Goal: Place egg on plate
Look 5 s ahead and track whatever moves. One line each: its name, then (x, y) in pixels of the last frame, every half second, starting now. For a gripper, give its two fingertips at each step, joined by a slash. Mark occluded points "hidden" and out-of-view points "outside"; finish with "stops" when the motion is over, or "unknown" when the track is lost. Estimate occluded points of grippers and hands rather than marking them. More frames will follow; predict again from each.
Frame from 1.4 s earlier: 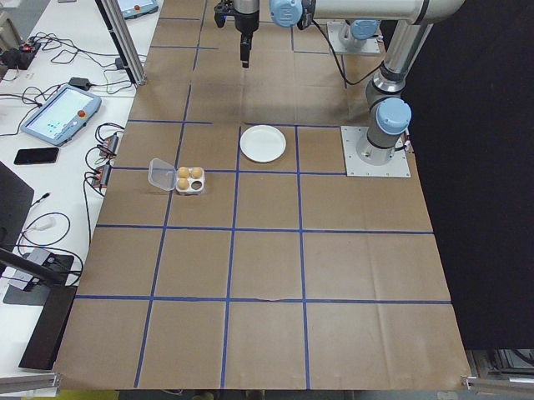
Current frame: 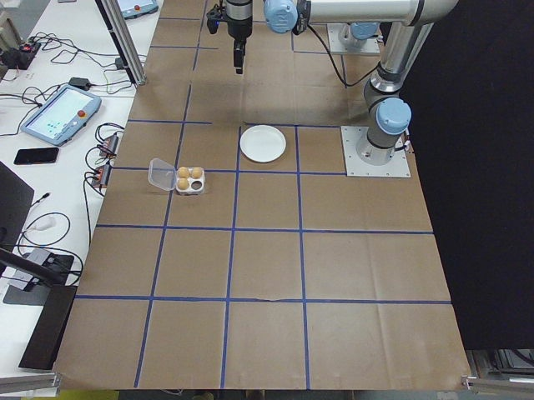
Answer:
brown egg: (196, 173) (196, 173) (196, 173) (196, 173) (196, 173) (196, 173) (196, 173) (197, 172) (212, 159) (227, 146) (243, 137)
black two-finger gripper: (239, 73)/(240, 55) (217, 105)/(219, 86) (195, 136)/(197, 117) (180, 164)/(183, 144) (191, 178)/(194, 159) (192, 179)/(194, 162) (193, 179)/(195, 165) (195, 179)/(197, 168) (211, 164)/(212, 154) (227, 150)/(227, 141) (243, 141)/(243, 132)

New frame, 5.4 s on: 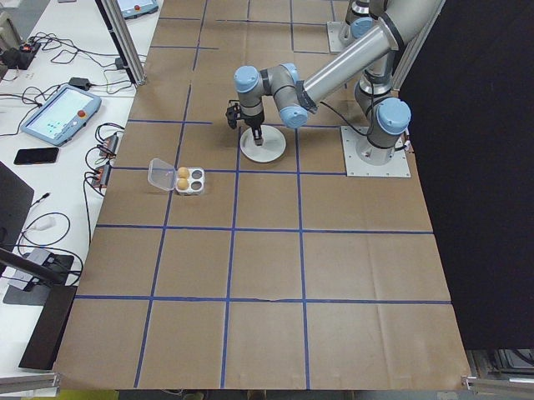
brown egg: (259, 141) (252, 140) (248, 141) (246, 143) (245, 144) (245, 145) hidden hidden hidden hidden hidden
black two-finger gripper: (259, 145)/(259, 136) (257, 143)/(257, 129) (241, 145)/(246, 129) (215, 150)/(227, 133) (192, 157)/(212, 141) (176, 167)/(204, 157) (175, 182)/(203, 173) (175, 186)/(200, 178) (175, 188)/(197, 180) (175, 186)/(193, 180) (176, 185)/(190, 181)

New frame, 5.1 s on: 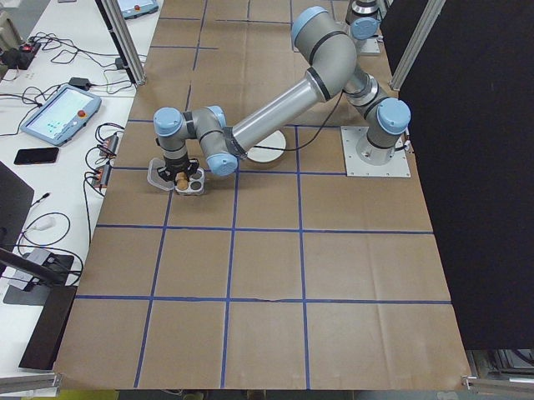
brown egg: (182, 183) (193, 169) (211, 151) (237, 132) (245, 138) (254, 144) (256, 147) (255, 149) (255, 151) stops
black two-finger gripper: (176, 185)/(189, 181) (188, 172)/(199, 165) (206, 155)/(215, 146) (233, 136)/(239, 126) (241, 137)/(245, 125) (249, 138)/(251, 125) (234, 143)/(236, 129) (211, 150)/(212, 135) (190, 160)/(191, 144) (179, 179)/(182, 163) (179, 179)/(182, 165)

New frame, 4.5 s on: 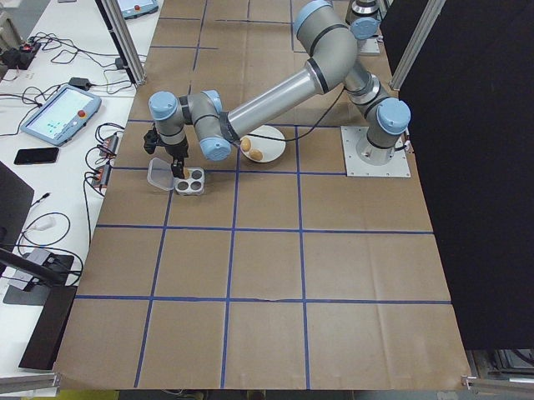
brown egg: (183, 173) (183, 173) (183, 174) (189, 166) (203, 150) (223, 136) (256, 129) (257, 140) (257, 141) (257, 139) (256, 133)
black two-finger gripper: (179, 179)/(182, 162) (179, 179)/(182, 165) (179, 179)/(182, 168) (187, 171)/(189, 161) (201, 156)/(203, 145) (222, 141)/(223, 131) (255, 133)/(256, 123) (261, 139)/(260, 127) (255, 119)/(255, 104) (248, 92)/(249, 75) (251, 74)/(252, 58)

